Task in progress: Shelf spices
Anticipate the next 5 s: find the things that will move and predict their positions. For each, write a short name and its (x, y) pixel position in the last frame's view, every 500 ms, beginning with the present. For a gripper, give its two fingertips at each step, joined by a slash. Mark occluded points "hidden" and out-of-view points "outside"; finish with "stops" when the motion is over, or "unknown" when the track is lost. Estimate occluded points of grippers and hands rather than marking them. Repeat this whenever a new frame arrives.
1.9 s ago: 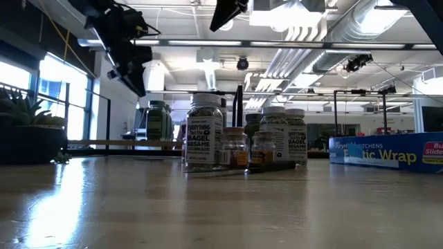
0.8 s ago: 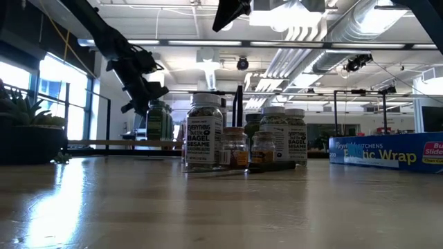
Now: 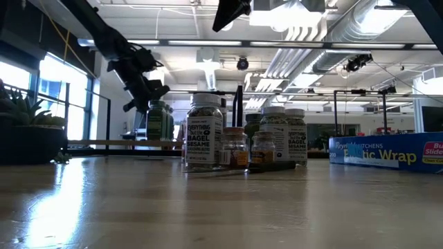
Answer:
robot's left gripper: (160, 121)/(160, 121) (160, 122)/(160, 122) (157, 124)/(157, 124) (157, 125)/(157, 125) (152, 123)/(152, 123) (139, 114)/(139, 114) (137, 55)/(137, 55) outside outside stops
robot's right gripper: (214, 31)/(214, 31) (214, 31)/(214, 31) (214, 31)/(214, 31) (214, 31)/(214, 31) (212, 31)/(212, 31) (210, 32)/(210, 32) (209, 20)/(209, 20) (248, 49)/(250, 50) (236, 103)/(254, 105) (239, 114)/(259, 114) (239, 125)/(260, 124)

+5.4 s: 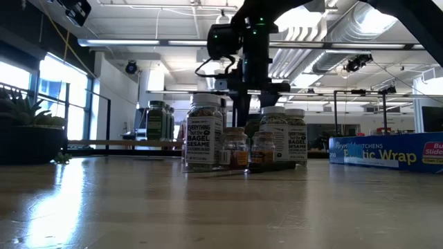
green spice jar: (254, 138) (257, 110) (238, 56) (190, 18) (132, 1) (109, 3) (114, 7) (112, 3) (115, 6) (122, 14) (127, 36)
robot's left gripper: outside outside outside outside outside outside outside (137, 17)/outside (134, 13)/outside (142, 22)/outside (160, 29)/(153, 20)
robot's right gripper: (243, 126)/(261, 125) (251, 111)/(263, 110) (237, 37)/(243, 45) outside outside outside outside outside outside outside outside

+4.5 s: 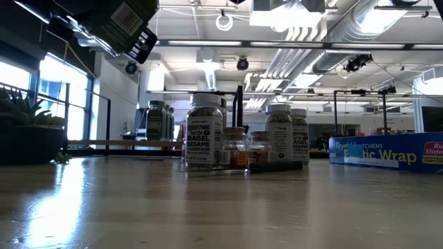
green spice jar: (122, 14) (127, 36) (133, 58) (137, 83) (136, 107) (138, 113) (139, 118) stops
robot's left gripper: (142, 22)/outside (160, 29)/(153, 20) (141, 49)/(151, 46) (135, 91)/(149, 88) (132, 115)/(147, 113) (135, 116)/(150, 115) (134, 119)/(150, 118) (136, 121)/(153, 121) (138, 119)/(158, 119) (142, 111)/(162, 112) (140, 113)/(159, 115)

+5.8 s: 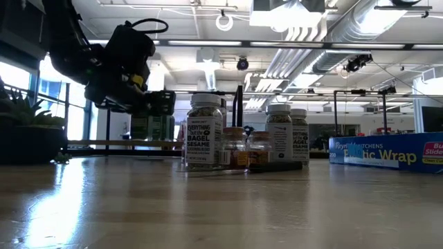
robot's left gripper: (142, 109)/(161, 111) (145, 95)/(164, 98) (142, 65)/(161, 68) (128, 98)/(133, 97) (141, 111)/(141, 111) (146, 113)/(146, 113) (155, 105)/(155, 105) (132, 95)/(132, 95) (139, 104)/(139, 104) (136, 112)/(136, 112) (140, 124)/(140, 124)

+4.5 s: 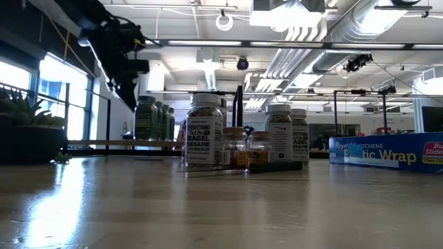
robot's left gripper: (136, 112)/(136, 112) (140, 124)/(140, 124) (141, 123)/(141, 123) (145, 122)/(145, 122) (147, 121)/(147, 121) (132, 120)/(132, 120) (112, 120)/(112, 120) (126, 122)/(126, 122) (137, 119)/(137, 119) (125, 120)/(125, 120) (127, 120)/(127, 120)
robot's right gripper: outside outside outside outside outside outside outside outside/(188, 7) outside/(188, 8) (151, 17)/(168, 27) (133, 92)/(146, 87)

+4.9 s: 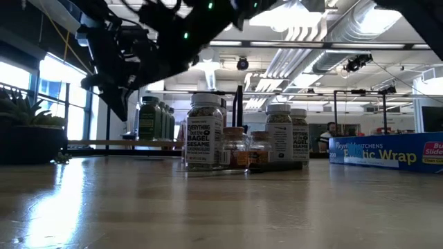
robot's left gripper: (125, 120)/(125, 120) (130, 119)/(130, 119) (132, 119)/(132, 119) (132, 119)/(132, 119) (134, 118)/(134, 118) (116, 113)/(116, 113) (123, 66)/(123, 66) (125, 58)/(125, 58) stops
robot's right gripper: (135, 84)/(149, 79) (144, 101)/(145, 101) (150, 101)/(150, 101) (150, 100)/(150, 100) (153, 102)/(153, 102) (148, 75)/(148, 75) outside outside (153, 1)/(153, 1) (192, 36)/(202, 45) (178, 74)/(200, 83)

